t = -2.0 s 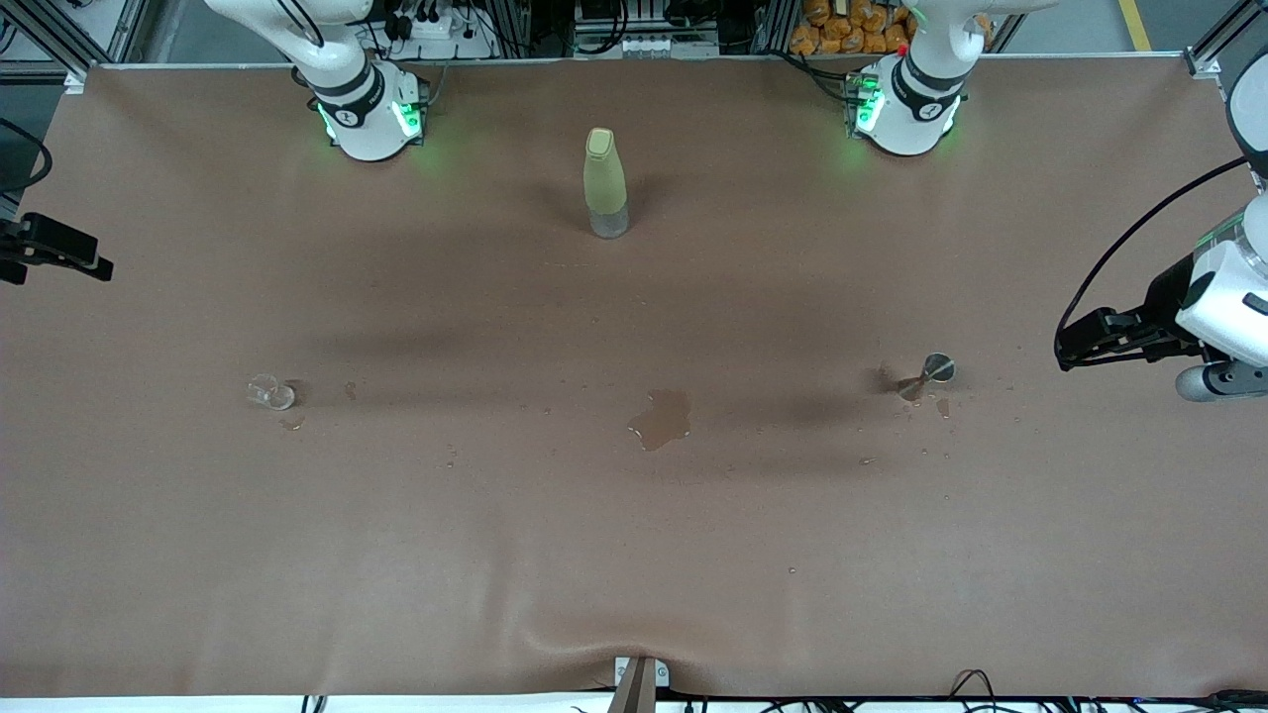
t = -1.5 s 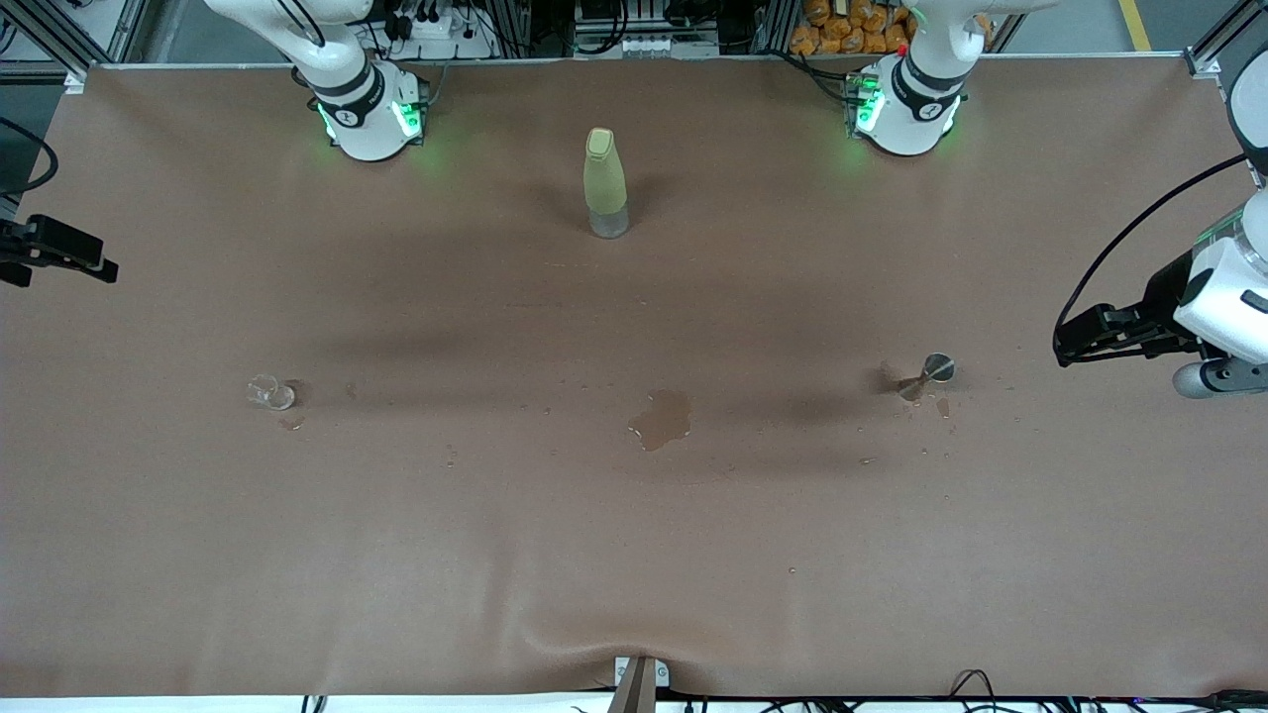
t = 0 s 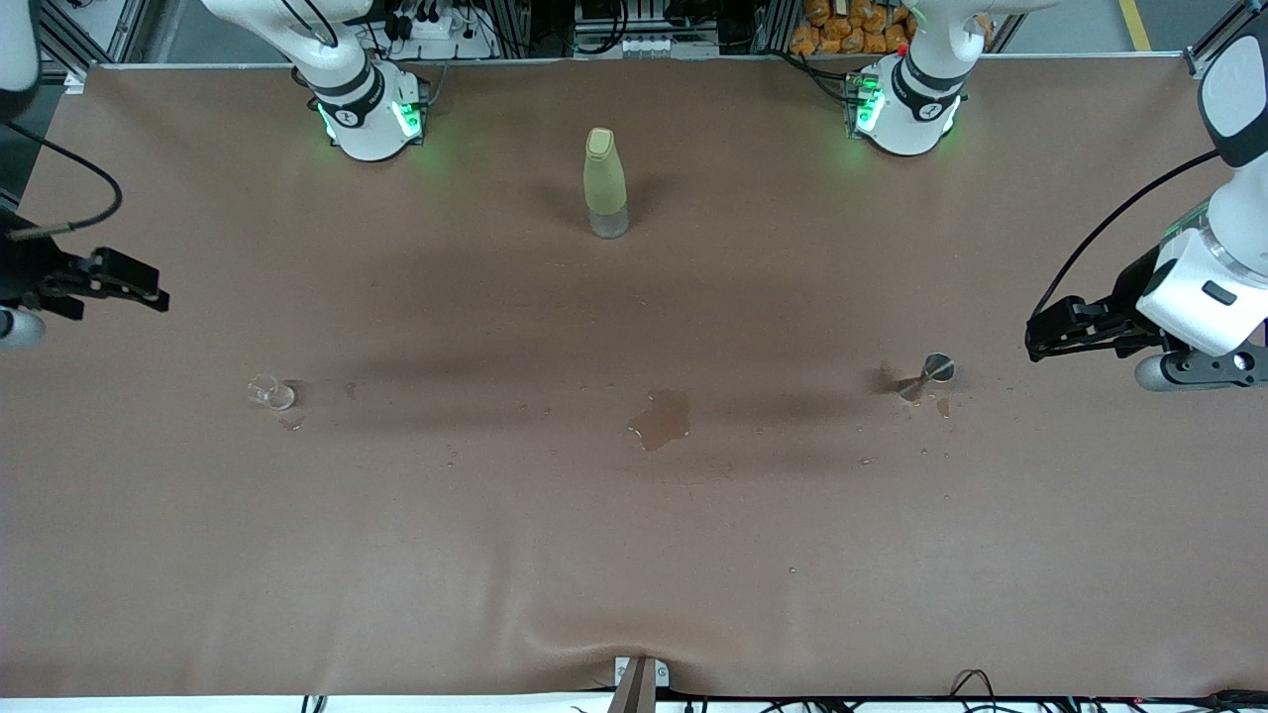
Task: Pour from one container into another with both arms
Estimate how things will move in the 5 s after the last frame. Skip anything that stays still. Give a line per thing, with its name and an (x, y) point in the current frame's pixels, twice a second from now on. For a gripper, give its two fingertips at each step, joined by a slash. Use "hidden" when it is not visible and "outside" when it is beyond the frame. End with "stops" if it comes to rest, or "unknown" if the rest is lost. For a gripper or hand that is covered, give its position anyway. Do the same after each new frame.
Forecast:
robot's left gripper: (1034, 356)/(1113, 352) (1039, 356)/(1118, 352) (1037, 352)/(1117, 355) (1060, 346)/(1131, 373) (1079, 358)/(1126, 416) (1050, 362)/(1064, 429) (1009, 361)/(1008, 422) (975, 363)/(969, 416) (948, 356)/(941, 405) (934, 358)/(928, 403) (921, 355)/(916, 397)
robot's right gripper: (86, 313)/(165, 306) (133, 345)/(206, 336) (144, 347)/(217, 338) (152, 352)/(223, 343) (182, 365)/(247, 354) (189, 375)/(242, 341) (191, 384)/(222, 331) (228, 406)/(245, 349) (231, 410)/(245, 357) (245, 411)/(258, 361) (263, 418)/(276, 370)

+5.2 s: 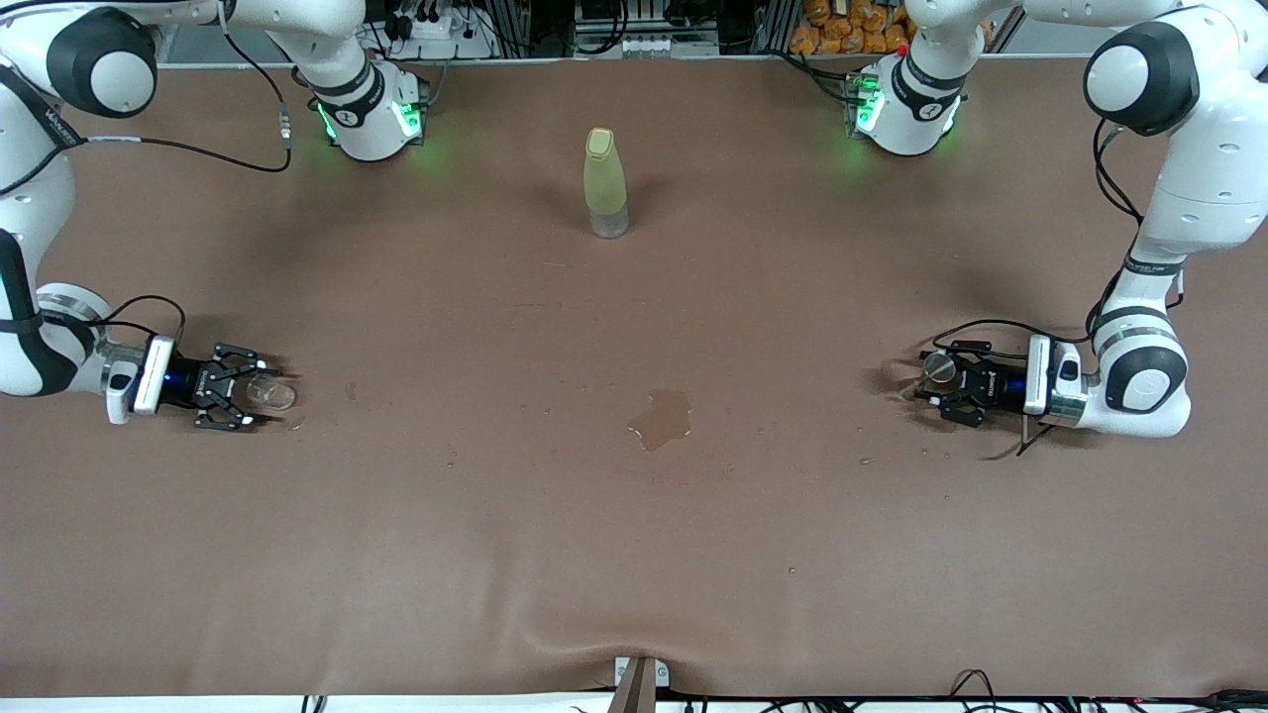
small clear glass: (271, 392) (275, 406) (279, 419) (339, 423) (404, 425) (469, 396) (513, 385) (543, 370) (571, 356) (587, 354) (594, 356)
metal jigger: (927, 376) (930, 382) (933, 388) (907, 409) (878, 432) (805, 436) (692, 432) (649, 423) (608, 414) (598, 412) (598, 412)
robot's left gripper: (919, 358)/(914, 394) (915, 364)/(912, 388) (920, 385)/(919, 396) (907, 404)/(907, 414) (864, 433)/(865, 445) (790, 438)/(790, 451) (677, 434)/(677, 447) (600, 418)/(601, 430) (589, 414)/(590, 426) stops
robot's right gripper: (267, 417)/(278, 374) (274, 408)/(280, 381) (282, 436)/(288, 406) (322, 463)/(328, 431) (413, 445)/(420, 413) (478, 416)/(485, 383) (526, 404)/(533, 371) (566, 381)/(575, 347) (585, 371)/(595, 339) (596, 371)/(606, 339) (604, 372)/(614, 341)

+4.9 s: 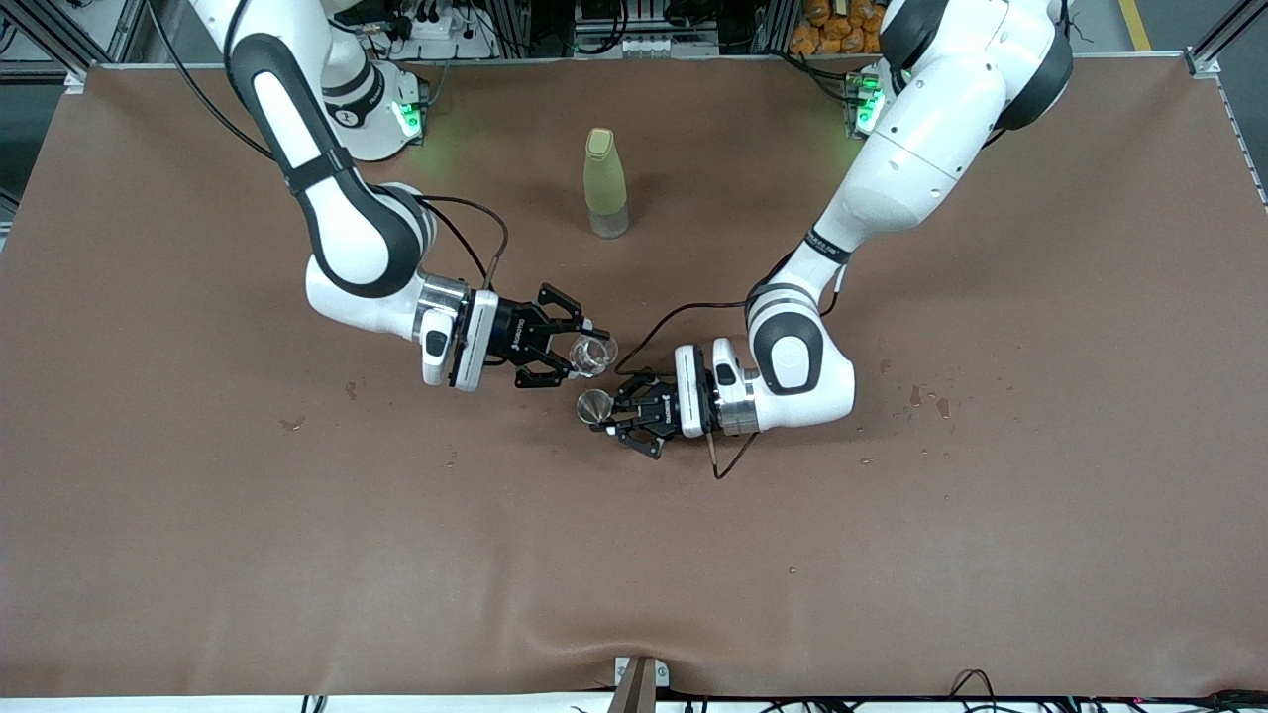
small clear glass: (592, 355) (601, 363) (606, 370) (608, 375) (614, 372) (614, 374) stops
robot's right gripper: (602, 371)/(612, 340) (611, 381)/(622, 352) (615, 383)/(625, 357) (617, 389)/(626, 366) (625, 384)/(633, 366) (625, 383)/(632, 368) (624, 384)/(629, 370) (622, 385)/(627, 373) stops

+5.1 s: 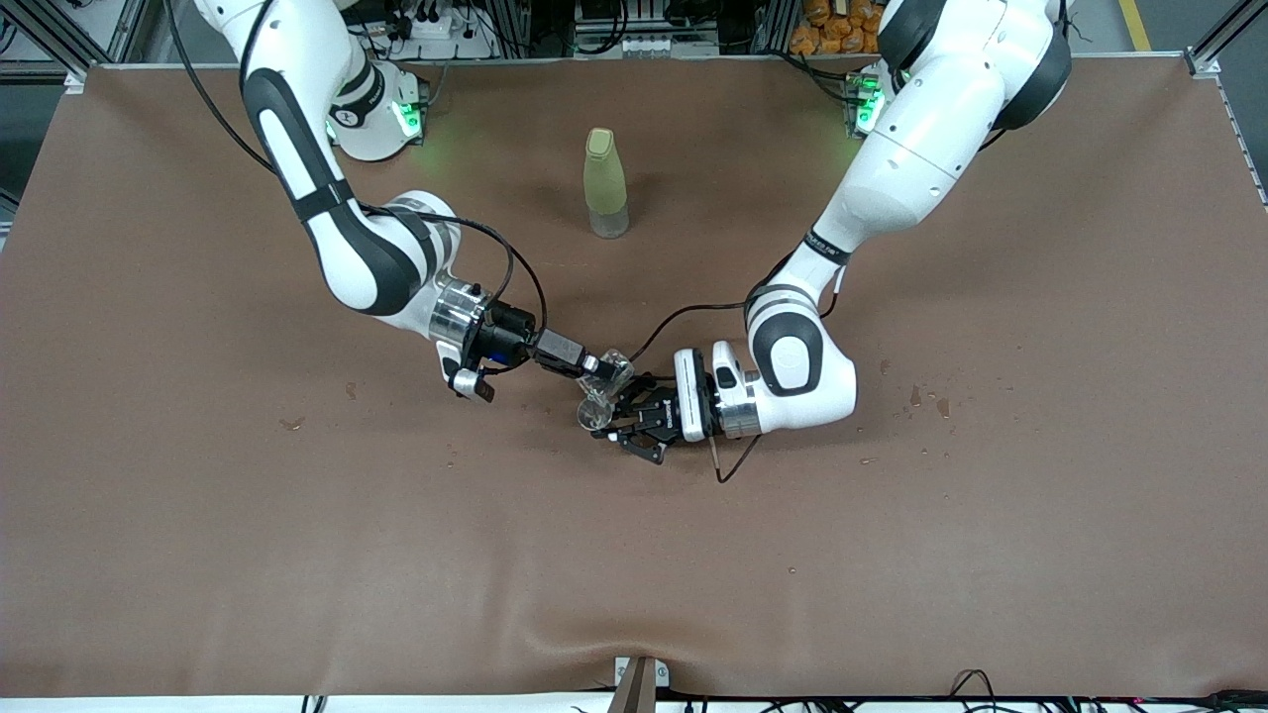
small clear glass: (604, 376) (600, 378) (600, 376) (600, 374) (585, 381) (497, 400) (337, 418) (288, 414) (282, 407) (281, 401) (279, 394)
metal jigger: (596, 420) (595, 419) (592, 416) (591, 417) (607, 429) (670, 438) (776, 431) (895, 408) (925, 399) (930, 394) (935, 390)
robot's left gripper: (589, 422)/(590, 435) (588, 421)/(588, 434) (584, 418)/(585, 430) (584, 418)/(585, 430) (596, 430)/(598, 443) (640, 449)/(642, 462) (754, 429)/(754, 442) (887, 408)/(887, 420) (924, 390)/(924, 401) stops
robot's right gripper: (618, 383)/(619, 377) (614, 384)/(614, 381) (615, 382)/(613, 382) (616, 378)/(612, 380) (610, 380)/(607, 380) (519, 419)/(524, 400) (339, 441)/(343, 410) (299, 431)/(303, 400) (269, 413)/(274, 386) (279, 409)/(284, 383) (264, 416)/(272, 373)

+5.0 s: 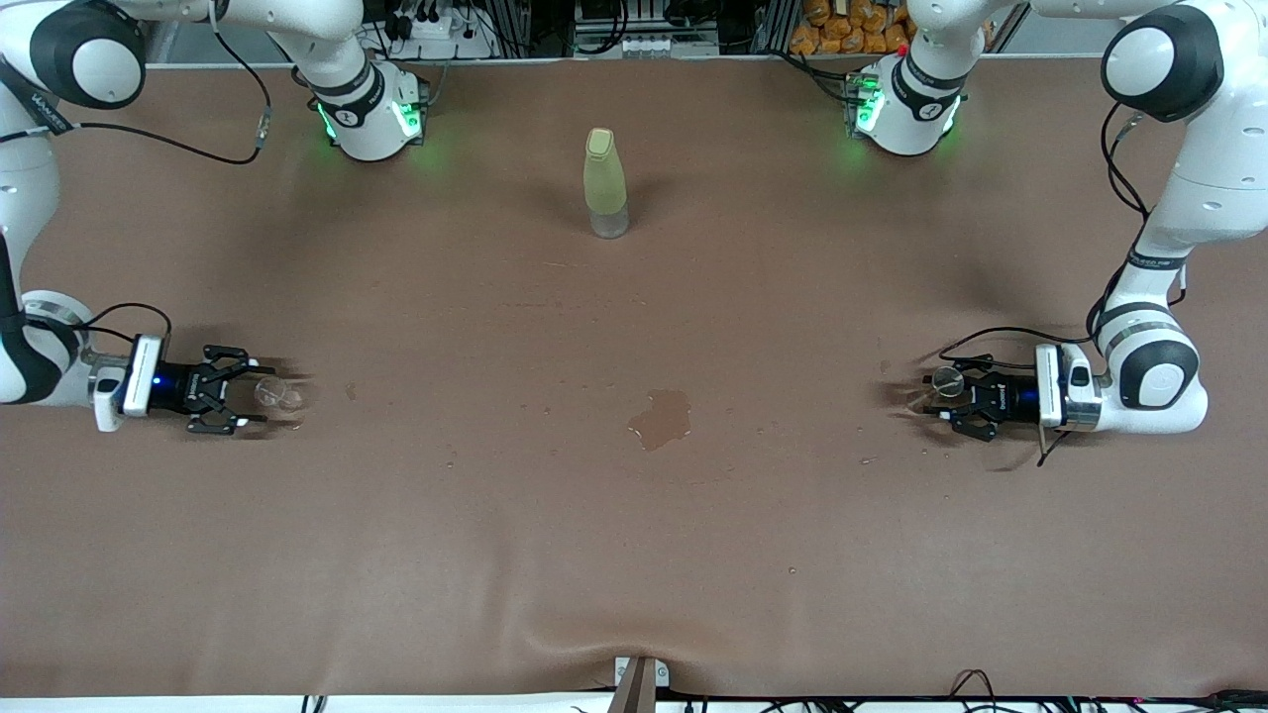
robot's left gripper: (922, 383)/(923, 410) (959, 375)/(960, 406) (1010, 388)/(1011, 423) (1004, 389)/(1006, 432) (1033, 369)/(1046, 440) (1057, 378)/(1112, 430) (1040, 410)/(1104, 417) (1076, 419)/(1142, 409) (1102, 413)/(1170, 400) (1092, 409)/(1163, 396) (1072, 392)/(1149, 381)
robot's right gripper: (264, 417)/(272, 373) (211, 420)/(216, 369) (152, 399)/(157, 331) (189, 404)/(215, 343) (161, 350)/(232, 313) (67, 279)/(143, 278) (2, 256)/(82, 269) (11, 260)/(92, 270) (27, 267)/(109, 273) (45, 265)/(124, 267) (35, 271)/(120, 274)

